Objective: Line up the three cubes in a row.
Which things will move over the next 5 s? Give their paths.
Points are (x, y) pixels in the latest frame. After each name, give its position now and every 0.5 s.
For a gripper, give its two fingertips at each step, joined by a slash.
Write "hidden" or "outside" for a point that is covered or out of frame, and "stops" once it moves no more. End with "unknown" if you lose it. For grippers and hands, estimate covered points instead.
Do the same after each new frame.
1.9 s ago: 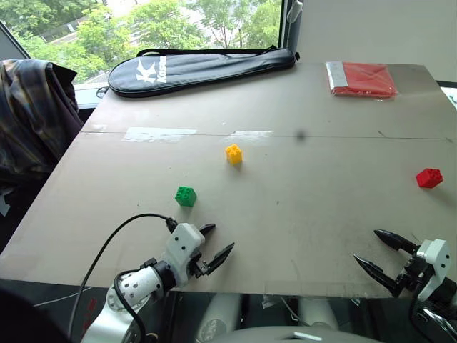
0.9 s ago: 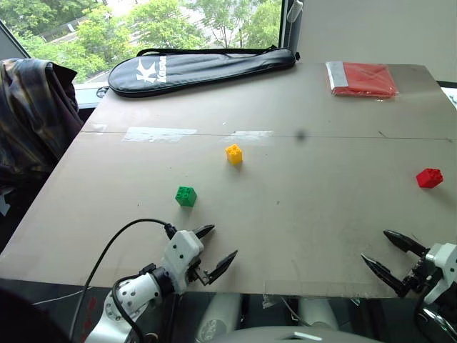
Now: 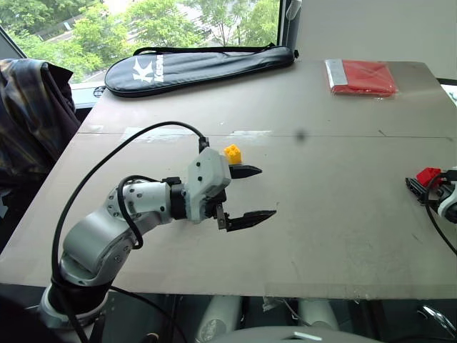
red toy cube: (429, 178) (416, 178) (346, 218) (343, 213) (339, 207) (341, 208) stops
green toy cube: hidden hidden (184, 197) (184, 196) (184, 195) (185, 194) (188, 193) (189, 193) (188, 192) (228, 193) (275, 203)
left gripper: (262, 171)/(276, 211) (264, 173)/(278, 213) (253, 195)/(263, 236) (252, 200)/(261, 241) (251, 206)/(258, 247) (219, 202)/(236, 231) (179, 199)/(209, 214) (169, 193)/(202, 202) (177, 194)/(198, 197) (221, 191)/(235, 200) (270, 198)/(277, 212)
right gripper: (433, 172)/(406, 178) (422, 174)/(403, 180) (344, 208)/(341, 229) (340, 199)/(338, 223) (336, 190)/(336, 218) (347, 188)/(348, 222) (359, 190)/(362, 227) (368, 186)/(369, 225) (369, 183)/(369, 223) (369, 185)/(370, 224) (371, 186)/(371, 225)

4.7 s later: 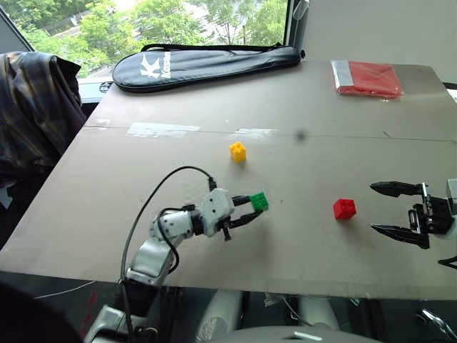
green toy cube: (259, 202) (285, 204) (311, 206) (311, 206) (310, 206) (308, 204) stops
left gripper: (253, 198)/(263, 211) (280, 198)/(287, 212) (307, 199)/(311, 214) (307, 199)/(311, 214) (307, 197)/(310, 216) (298, 189)/(301, 220) (246, 178)/(263, 204) (221, 158)/(242, 176) (222, 149)/(240, 165) (229, 146)/(244, 161) (235, 155)/(246, 163)
right gripper: (370, 186)/(371, 225) (372, 187)/(372, 225) (375, 188)/(373, 226) (379, 187)/(376, 223) (381, 186)/(378, 223) (381, 186)/(378, 223) (381, 184)/(377, 221) (380, 177)/(375, 213) (380, 176)/(373, 211) stops

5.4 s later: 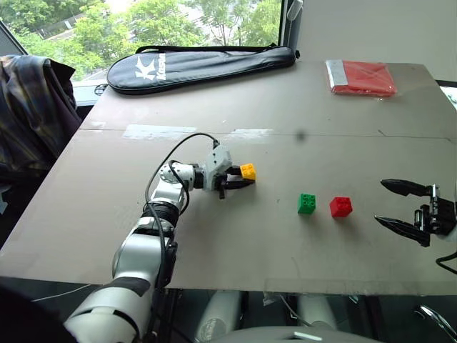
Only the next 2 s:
yellow toy cube: (248, 173) (268, 197) stops
left gripper: (245, 169)/(255, 182) (266, 190)/(273, 207) (268, 191)/(274, 208) (273, 189)/(275, 213) (271, 185)/(271, 213)
right gripper: (380, 182)/(374, 217) (378, 189)/(372, 225) stops

